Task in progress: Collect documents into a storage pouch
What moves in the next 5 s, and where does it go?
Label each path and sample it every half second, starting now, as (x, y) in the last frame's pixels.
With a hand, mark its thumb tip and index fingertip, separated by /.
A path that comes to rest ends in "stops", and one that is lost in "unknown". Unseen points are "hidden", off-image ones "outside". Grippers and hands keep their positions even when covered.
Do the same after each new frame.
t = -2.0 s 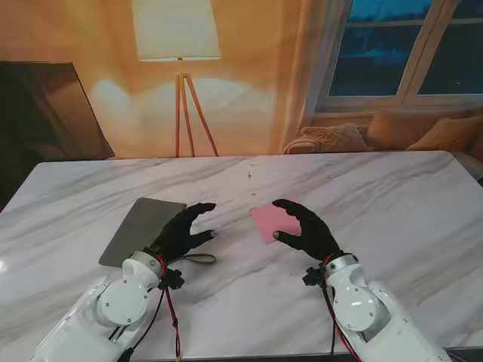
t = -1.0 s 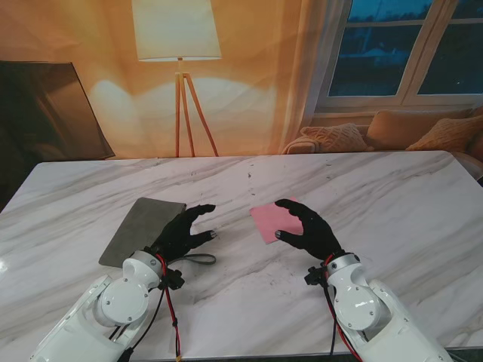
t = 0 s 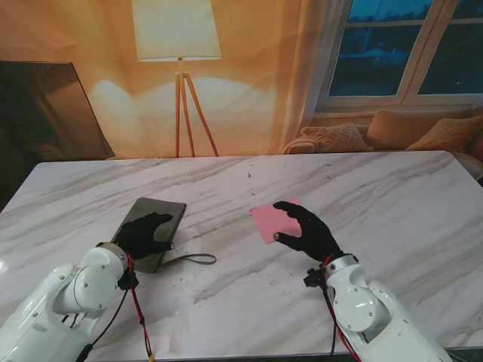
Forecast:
gray zippered pouch: (144, 235) (144, 235) (144, 235) (144, 235) (144, 234) (144, 234) (144, 234) (146, 234) (160, 231) (176, 229) (203, 232)
left robot hand: (174, 246)/(172, 217) (164, 254)/(159, 221) (168, 258)/(159, 225) (168, 258)/(161, 224) (166, 254)/(164, 221) (166, 252)/(165, 222) (163, 249)/(162, 222) (161, 247)/(162, 222) (170, 241)/(172, 221) (179, 237)/(184, 219) (197, 239)/(206, 220)
right robot hand: (275, 236)/(273, 205) (273, 237)/(271, 207) (273, 237)/(272, 206) (274, 237)/(272, 206) (273, 237)/(272, 206) (273, 237)/(272, 206) (272, 238)/(271, 207) (272, 237)/(270, 207) (269, 237)/(267, 208) (265, 235)/(263, 206) (259, 228)/(254, 199)

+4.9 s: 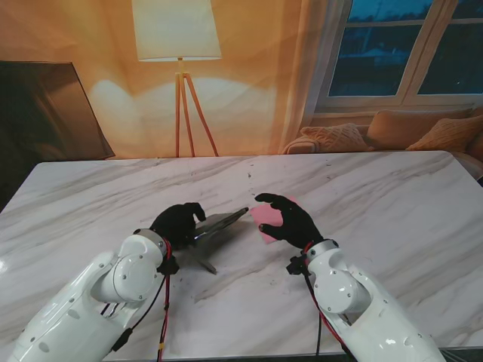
gray zippered pouch: (199, 231) (221, 236) (226, 238) (225, 239) (224, 240) (230, 242) (238, 243) (237, 243) (238, 245) (239, 245) (241, 241)
left robot hand: (195, 238)/(204, 219) (211, 241)/(220, 220) (213, 242)/(224, 222) (214, 239)/(224, 219) (205, 221)/(206, 203) (183, 225)/(186, 200) (188, 246)/(195, 218) (199, 243)/(208, 224) (204, 241)/(209, 227) (207, 238)/(209, 225) (209, 233)/(211, 220)
right robot hand: (260, 227)/(255, 198) (254, 235)/(246, 207) (250, 241)/(241, 225) (247, 240)/(238, 232) (247, 235)/(240, 227) (254, 235)/(248, 225) (261, 236)/(255, 226) (259, 238)/(253, 228) (258, 237)/(252, 226) (264, 229)/(257, 214) (260, 235)/(253, 219)

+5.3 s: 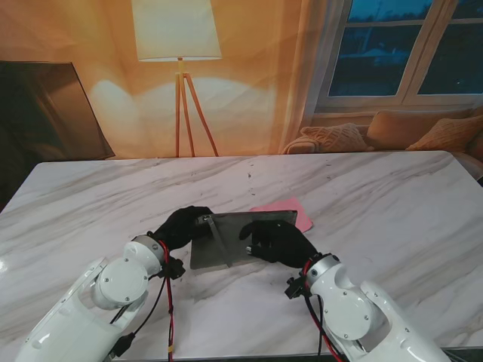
gray zippered pouch: (241, 238) (243, 237) (245, 235) (245, 237) (243, 244) (240, 247) (236, 248) (231, 247) (225, 245) (222, 243) (221, 242)
left robot hand: (211, 229)/(213, 216) (214, 228)/(217, 215) (218, 227)/(222, 213) (219, 228)/(223, 215) (217, 237)/(219, 223) (214, 243)/(214, 227) (209, 242)/(210, 227) (202, 241)/(203, 227) (196, 238)/(197, 224) (194, 235)/(194, 222) (193, 233)/(194, 220)
right robot hand: (248, 250)/(241, 237) (240, 258)/(235, 242) (232, 267)/(229, 248) (228, 271)/(231, 259) (241, 246)/(251, 242) (252, 214)/(265, 213) (262, 205)/(276, 207) (277, 198)/(291, 203) (296, 197)/(311, 202) (308, 197)/(322, 203) (306, 202)/(319, 207)

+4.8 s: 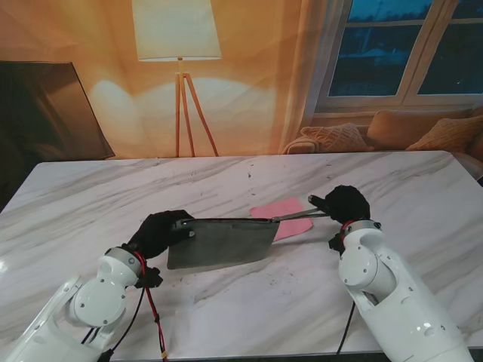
gray zippered pouch: (222, 242) (221, 241) (221, 238) (219, 234) (218, 233) (217, 232) (217, 232) (218, 233) (225, 235) (235, 238) (245, 240)
left robot hand: (193, 234)/(194, 220) (193, 232)/(194, 219) (194, 229)/(195, 216) (195, 225)/(195, 211) (194, 224)/(194, 210) (194, 223)/(194, 209) (194, 222)/(193, 209) (195, 222)/(194, 209) (196, 222)/(197, 209) (199, 222)/(203, 211) (202, 223)/(210, 213)
right robot hand: (310, 198)/(324, 204) (301, 204)/(309, 203) (293, 205)/(293, 190) (296, 203)/(298, 182) (290, 206)/(292, 184) (281, 210)/(283, 188) (267, 221)/(266, 196) (256, 229)/(254, 208) (259, 230)/(256, 214) (266, 232)/(264, 216) (273, 235)/(271, 219)

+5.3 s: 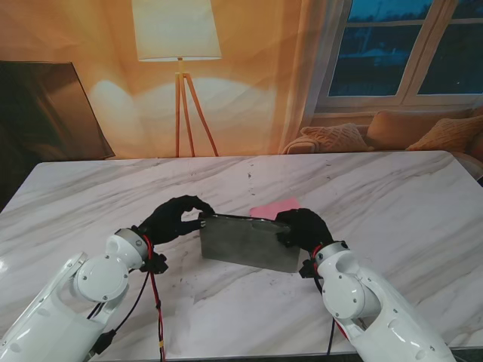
gray zippered pouch: (251, 241) (249, 242) (249, 242) (249, 243) (245, 242) (237, 241) (221, 238) (214, 237) stops
left robot hand: (204, 223)/(214, 213) (209, 226)/(216, 217) (210, 228)/(219, 218) (212, 233)/(220, 222) (205, 233)/(214, 222) (193, 230)/(205, 219) (178, 226)/(189, 216) (171, 227)/(182, 217) stops
right robot hand: (278, 236)/(275, 220) (276, 238)/(274, 222) (276, 239)/(274, 222) (275, 240)/(273, 223) (274, 238)/(271, 223) (273, 234)/(270, 220) (279, 220)/(277, 209) (286, 217)/(286, 206) (295, 219)/(300, 212) (302, 220)/(311, 216) (302, 221)/(310, 218)

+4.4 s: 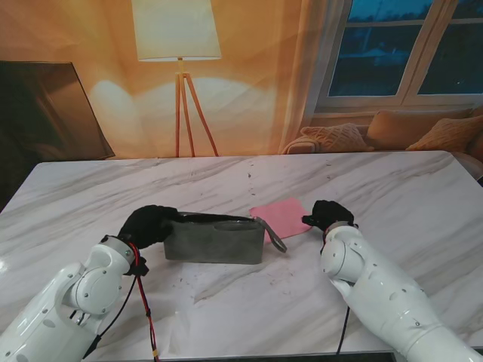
pink paper document: (281, 219) (280, 219) (280, 219) (279, 219) (276, 219) (275, 217) (276, 214) (290, 208) (297, 200) (298, 186) (294, 177)
left robot hand: (172, 228)/(182, 218) (173, 229)/(183, 219) (173, 230)/(183, 220) (173, 231)/(184, 221) (173, 231)/(183, 221) (173, 230)/(183, 221) (172, 230)/(182, 220) (171, 229)/(181, 219) (172, 228)/(182, 218) (176, 226)/(187, 215) (180, 223)/(192, 213)
right robot hand: (303, 219)/(312, 216) (302, 221)/(311, 218) (301, 222)/(310, 219) (300, 223)/(308, 221) (298, 221)/(306, 218) (299, 215)/(306, 213) (302, 207)/(309, 206) (311, 196)/(313, 192) (317, 186)/(315, 179) (320, 169)/(316, 160) (318, 157)/(313, 147)

